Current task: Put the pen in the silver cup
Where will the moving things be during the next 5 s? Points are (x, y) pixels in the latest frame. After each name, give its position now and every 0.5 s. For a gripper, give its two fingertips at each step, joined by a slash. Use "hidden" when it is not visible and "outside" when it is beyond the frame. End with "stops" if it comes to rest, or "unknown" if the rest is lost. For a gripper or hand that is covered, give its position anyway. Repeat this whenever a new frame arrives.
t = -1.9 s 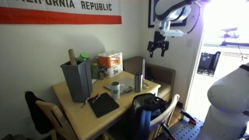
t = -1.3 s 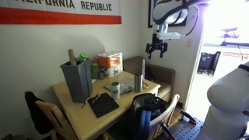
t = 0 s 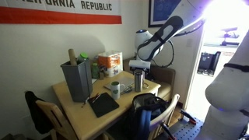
gripper: (145, 76)/(134, 74) (140, 81)/(131, 77) (139, 83)/(130, 79) (138, 88)/(129, 84) (133, 90)/(126, 86) (128, 89)/(122, 85) (128, 89)/(121, 85) (128, 93)/(121, 89) (129, 94)/(123, 90) (128, 93)/(125, 92) (126, 93)/(126, 92)

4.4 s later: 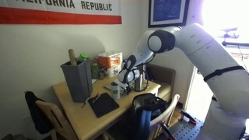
pen: (128, 91) (128, 91) (127, 89) (123, 78) (119, 69) (122, 67) (125, 76) (125, 74) (130, 66) (134, 65) (135, 65)
gripper: (128, 94)/(125, 92) (126, 93)/(126, 92) (125, 90)/(124, 90) (121, 79)/(121, 79) (115, 69)/(115, 69) (117, 67)/(117, 67) (121, 79)/(120, 79) (120, 75)/(119, 74) (125, 63)/(124, 63) (130, 61)/(129, 61) (130, 61)/(130, 60)

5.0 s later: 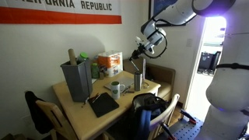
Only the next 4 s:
gripper: (130, 61)/(130, 60) (132, 62)/(132, 62) (132, 64)/(132, 64) (133, 65)/(133, 64) (134, 67)/(134, 62) (134, 71)/(131, 66) (134, 78)/(128, 73) (138, 78)/(129, 75) (137, 76)/(128, 73)

